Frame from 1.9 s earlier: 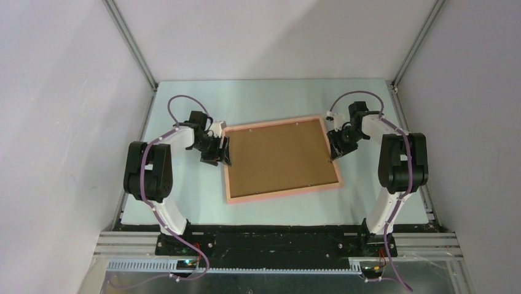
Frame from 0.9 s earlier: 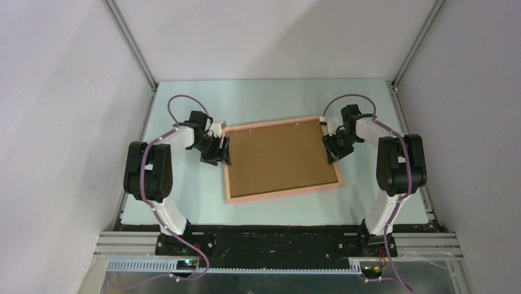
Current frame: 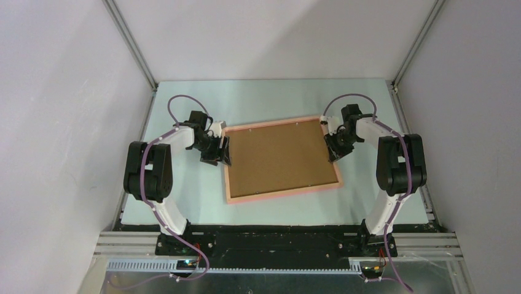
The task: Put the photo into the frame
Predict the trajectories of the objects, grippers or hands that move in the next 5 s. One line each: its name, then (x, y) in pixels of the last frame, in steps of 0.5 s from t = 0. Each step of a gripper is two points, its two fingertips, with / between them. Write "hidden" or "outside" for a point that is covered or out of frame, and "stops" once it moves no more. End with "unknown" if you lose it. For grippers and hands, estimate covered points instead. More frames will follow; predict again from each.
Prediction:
robot's left gripper: (217, 164)/(230, 165) (217, 164)/(230, 165) (217, 164)/(230, 165) (217, 164)/(230, 165) (213, 162)/(230, 163) (204, 153)/(223, 157) (194, 144)/(214, 150) (194, 146)/(215, 151) stops
robot's right gripper: (331, 161)/(335, 159) (330, 160)/(335, 157) (331, 157)/(338, 153) (330, 155)/(338, 151) (327, 158)/(335, 153) (313, 188)/(317, 177) (305, 192)/(309, 176) (303, 198)/(306, 183) (304, 197)/(306, 184) (304, 190)/(304, 187) (301, 190)/(301, 187)

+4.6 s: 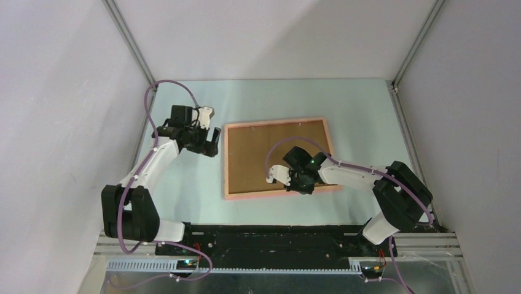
pink picture frame with photo: (279, 157) (278, 151) (277, 142) (278, 141) (280, 141) (279, 141) (278, 141) (273, 141) (264, 144) (261, 147) (260, 148)
robot's left gripper: (196, 146)/(216, 152) (204, 141)/(222, 156) (234, 149)/(243, 174) (250, 150)/(254, 171) (258, 150)/(260, 163) (261, 152)/(262, 159) (257, 153)/(258, 160) (255, 144)/(255, 150) (248, 147)/(248, 153) (242, 143)/(242, 149) (242, 145)/(242, 151)
robot's right gripper: (303, 191)/(303, 188) (299, 186)/(299, 184) (291, 167)/(292, 165) (293, 161)/(294, 158) (295, 161)/(296, 159) (297, 160)/(298, 158) (302, 151)/(310, 141) (312, 152)/(326, 132) (305, 159)/(315, 135) (296, 164)/(301, 137) (292, 153)/(296, 130)

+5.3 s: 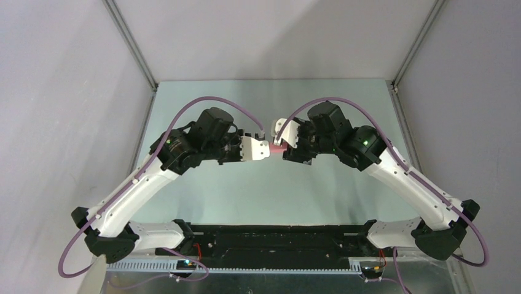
pink picture frame with photo: (260, 148) (261, 148) (262, 148) (265, 145) (276, 133) (288, 122) (294, 126) (292, 135) (290, 139) (288, 140) (286, 145)
robot's left gripper: (242, 145)/(242, 151) (242, 145)/(242, 151) (241, 144)/(241, 150) (233, 114)/(241, 143) (211, 100)/(228, 126) (213, 113)/(232, 132) (227, 133)/(245, 134) (233, 143)/(248, 136) (242, 142)/(255, 133) stops
robot's right gripper: (290, 154)/(293, 134) (287, 151)/(288, 141) (287, 150)/(288, 143) (287, 146)/(288, 140) (290, 121)/(293, 118) (315, 109)/(319, 108) (325, 125)/(328, 126) (324, 140)/(327, 142) (322, 148)/(325, 150) (318, 151)/(322, 153) (316, 161)/(323, 165)

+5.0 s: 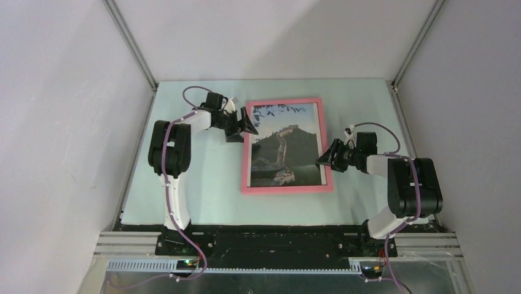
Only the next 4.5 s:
robot's left gripper: (245, 141)/(258, 134) (244, 141)/(257, 135) (240, 142)/(254, 137) (233, 142)/(249, 138) (203, 127)/(222, 124) (185, 127)/(208, 128) (167, 125)/(193, 125) (153, 133)/(181, 130) (165, 145)/(191, 143) (165, 143)/(190, 140)
robot's right gripper: (316, 161)/(323, 165) (314, 158)/(323, 164) (316, 160)/(327, 166) (321, 160)/(334, 165) (329, 151)/(348, 154) (341, 140)/(363, 142) (358, 136)/(382, 140) (361, 141)/(386, 145) stops

